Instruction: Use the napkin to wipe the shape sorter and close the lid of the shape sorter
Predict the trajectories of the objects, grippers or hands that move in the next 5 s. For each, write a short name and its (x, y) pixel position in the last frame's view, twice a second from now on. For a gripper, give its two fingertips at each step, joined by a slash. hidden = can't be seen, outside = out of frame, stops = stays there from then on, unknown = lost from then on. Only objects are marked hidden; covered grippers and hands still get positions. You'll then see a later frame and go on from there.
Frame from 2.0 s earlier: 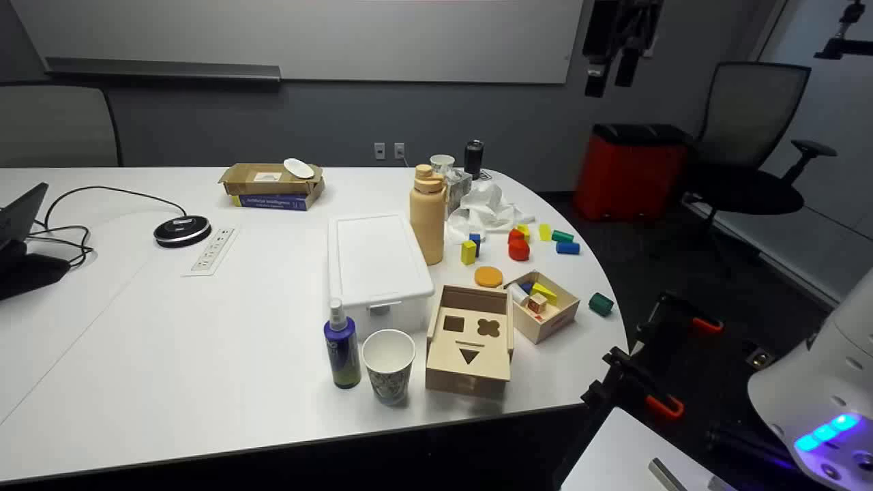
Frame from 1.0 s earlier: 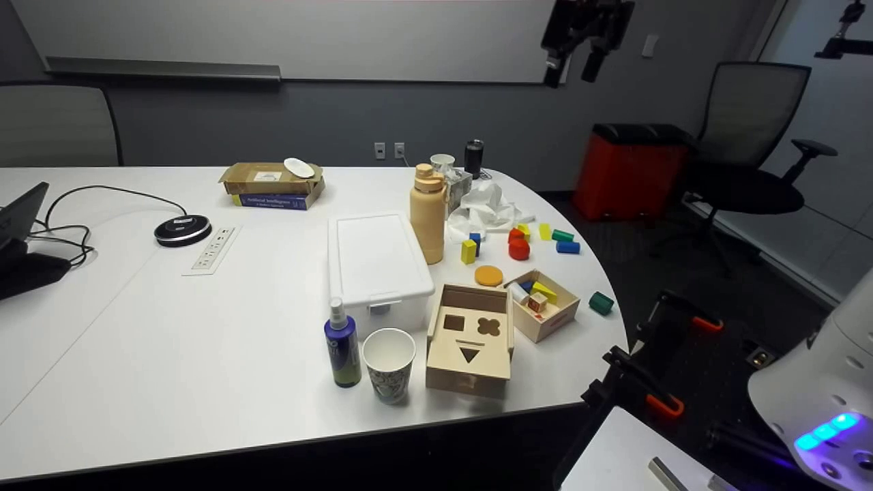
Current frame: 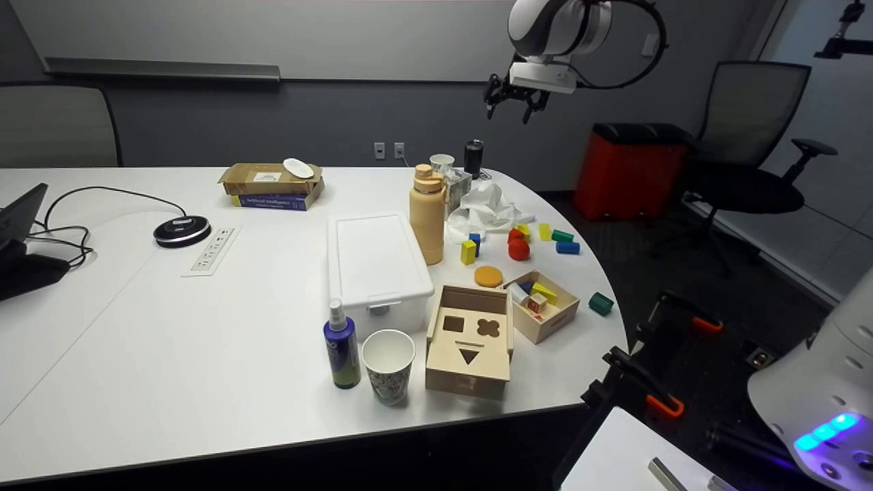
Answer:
white paper napkin: (484, 203) (484, 203) (484, 203) (486, 206) (486, 205) (479, 174) (466, 163) (464, 158) (462, 158) (462, 178) (463, 205)
gripper: (524, 121)/(491, 117) (515, 155)/(486, 153) (510, 186)/(484, 186) (498, 197)/(484, 196) (490, 190)/(489, 190) (479, 158)/(479, 158) (467, 148)/(466, 148) (463, 140)/(462, 140) (457, 138)/(456, 138) (471, 150)/(471, 150) (472, 156)/(471, 156)

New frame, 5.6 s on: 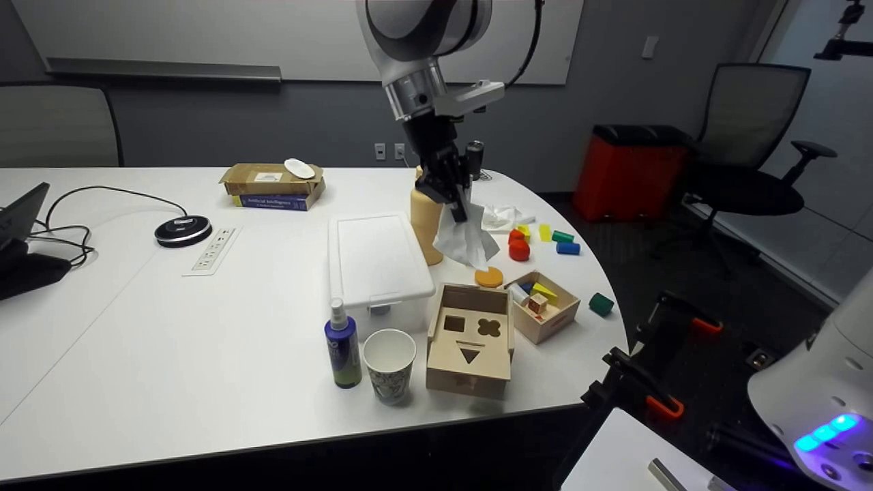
white paper napkin: (465, 237) (506, 297) (502, 304) (495, 306) (487, 310) (478, 315) (482, 307) (490, 315) (480, 307) (476, 271) (472, 235)
wooden lid with shape cutouts: (469, 341) (469, 341) (465, 339) (460, 337) (455, 336) stops
gripper: (461, 218)/(461, 219) (499, 281)/(499, 281) (503, 315)/(502, 316) (472, 316)/(472, 316) (479, 316)/(479, 316) (467, 322)/(467, 323) (470, 310)/(470, 310) (488, 324)/(488, 324) (465, 321)/(465, 321) (473, 313)/(473, 313) (463, 244)/(463, 245)

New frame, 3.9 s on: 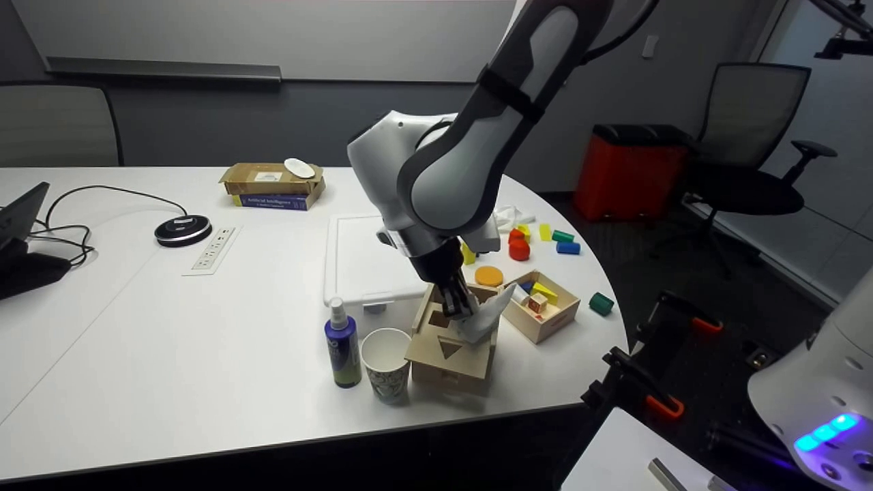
white paper napkin: (482, 316) (477, 281) (473, 245) (477, 208) (496, 168) (488, 190) (476, 218) (476, 218) (476, 218) (476, 218) hidden
gripper: (470, 324)/(470, 324) (471, 316)/(471, 317) (463, 268)/(463, 268) (486, 180)/(485, 180) (513, 139)/(513, 140) (502, 154)/(496, 156) (486, 141)/(463, 149) (436, 163)/(408, 176) (410, 253)/(388, 281) (461, 377)/(467, 440) (500, 340)/(532, 398)

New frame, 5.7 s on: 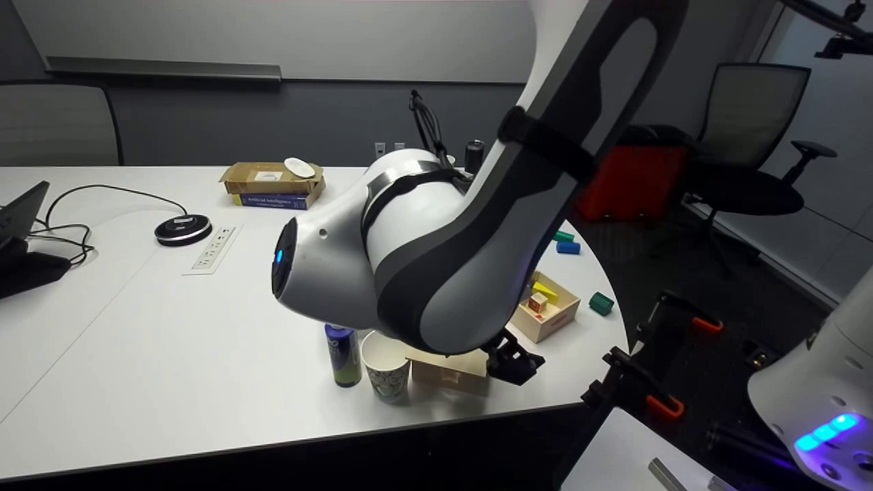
wooden lid with shape cutouts: (452, 338) (452, 338) (450, 339) (448, 339) (446, 340) (446, 339) (448, 335) (450, 329) (453, 322) (455, 317) (457, 314)
gripper: (507, 314)/(536, 363) (470, 335)/(489, 384) (440, 352)/(456, 400) (443, 340)/(459, 388) (451, 328)/(467, 374) (438, 335)/(451, 384) (431, 326)/(446, 375) (429, 319)/(445, 369) (432, 310)/(446, 358) (435, 300)/(447, 348) (439, 300)/(449, 349)

